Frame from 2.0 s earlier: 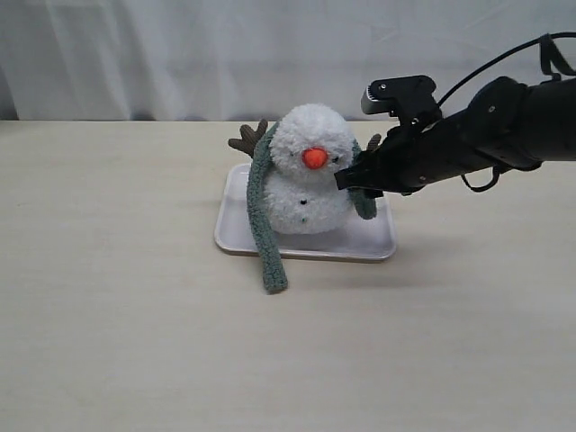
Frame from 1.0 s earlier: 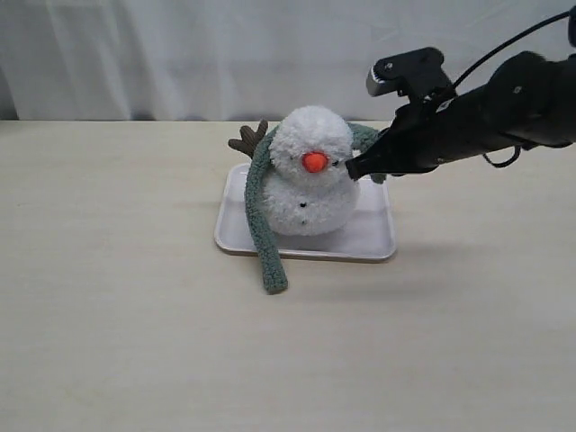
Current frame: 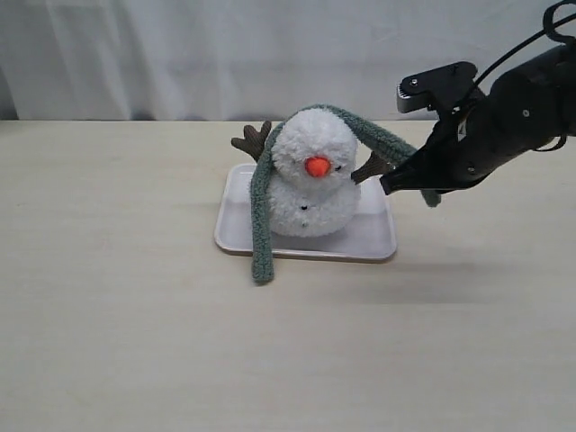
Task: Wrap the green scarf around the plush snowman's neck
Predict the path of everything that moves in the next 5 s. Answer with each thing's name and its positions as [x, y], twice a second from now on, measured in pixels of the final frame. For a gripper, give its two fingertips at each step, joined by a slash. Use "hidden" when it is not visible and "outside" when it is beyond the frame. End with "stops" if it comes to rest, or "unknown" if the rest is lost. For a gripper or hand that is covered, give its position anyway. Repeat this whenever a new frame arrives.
green scarf: [320, 175] [308, 187] [307, 183] [309, 185] [312, 188] [312, 194] [312, 193] [312, 193] [311, 195] [313, 191] [314, 189]
robot's right gripper: [424, 183]/[427, 182] [371, 239]/[374, 238] [355, 215]/[384, 205] [343, 79]/[347, 78] [323, 121]/[326, 120] [326, 133]/[329, 132] [312, 79]/[328, 76] [255, 138]/[257, 136] [260, 168]/[263, 166] [287, 138]/[305, 129] [375, 154]/[410, 141]

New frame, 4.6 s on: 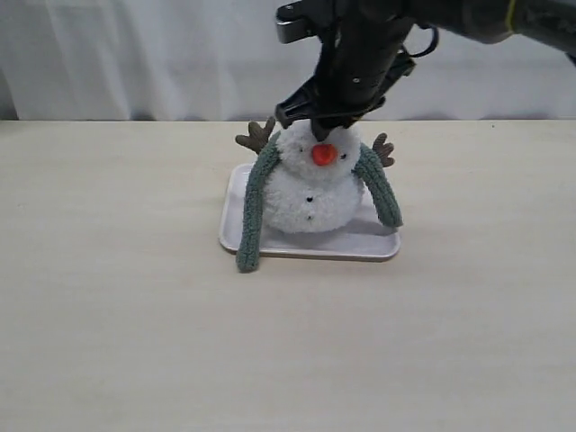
green scarf: [314, 189] [314, 190] [312, 190] [315, 187] [324, 176] [324, 184] [324, 191] [317, 196] [316, 198] [317, 199] [321, 199]
white plush snowman: [315, 171] [314, 171] [314, 171] [315, 172] [316, 175] [322, 176] [328, 177] stops
robot's right gripper: [311, 137]/[338, 125] [376, 169]/[411, 158] [367, 216]/[396, 202] [380, 212]/[383, 211] [436, 173]/[439, 172] [448, 174]/[451, 173] [403, 227]/[406, 227] [361, 250]/[363, 250] [345, 262]/[369, 256] [343, 276]/[370, 270] [341, 265]/[358, 262]

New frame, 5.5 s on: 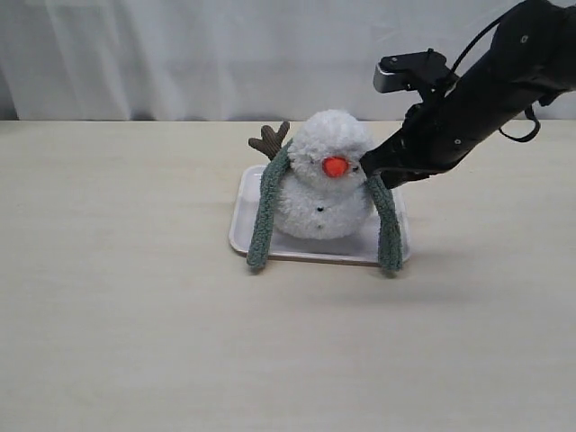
robot's right gripper: [384, 182]/[388, 181] [368, 220]/[400, 210] [366, 230]/[369, 229] [355, 238]/[358, 238] [345, 242]/[360, 240] [333, 271]/[362, 268] [332, 248]/[362, 245] [262, 200]/[298, 187] [241, 251]/[279, 235] [237, 259]/[275, 247] [249, 260]/[266, 256]

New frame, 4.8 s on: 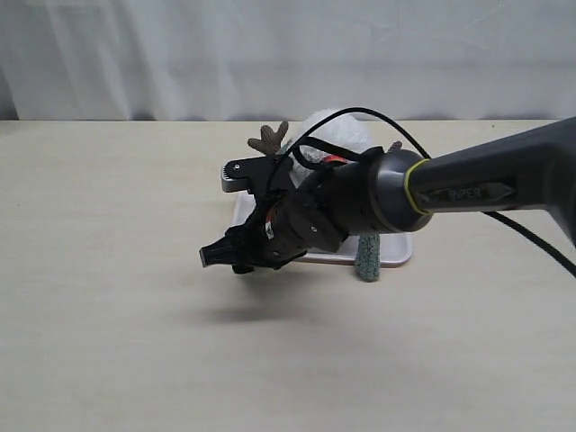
green scarf: [317, 204] [320, 204] [326, 205] [332, 205] [336, 205] stops
robot's right gripper: [230, 259]/[267, 249] [271, 256]/[275, 255] [343, 256]/[346, 253] [349, 272]/[353, 268] [343, 274]/[368, 252] [328, 223]/[342, 214] [269, 170]/[272, 168] [285, 161]/[287, 159] [293, 175]/[296, 173] [290, 174]/[292, 172] [284, 113]/[287, 111]

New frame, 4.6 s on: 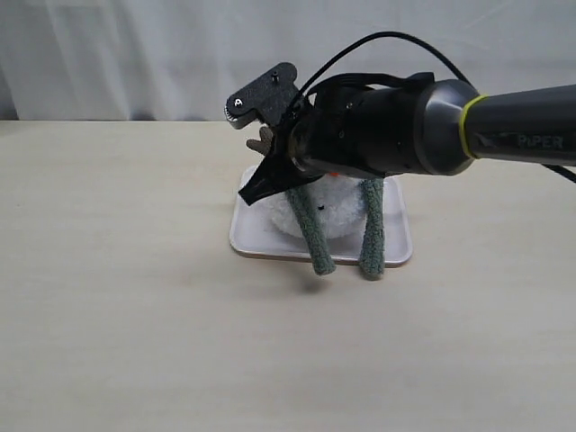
robot's right gripper: [286, 162]/[288, 160] [290, 119]/[293, 117] [291, 152]/[293, 150] [317, 111]/[320, 109] [342, 85]/[345, 83] [394, 86]/[398, 84] [489, 108]/[494, 106] outside outside outside outside

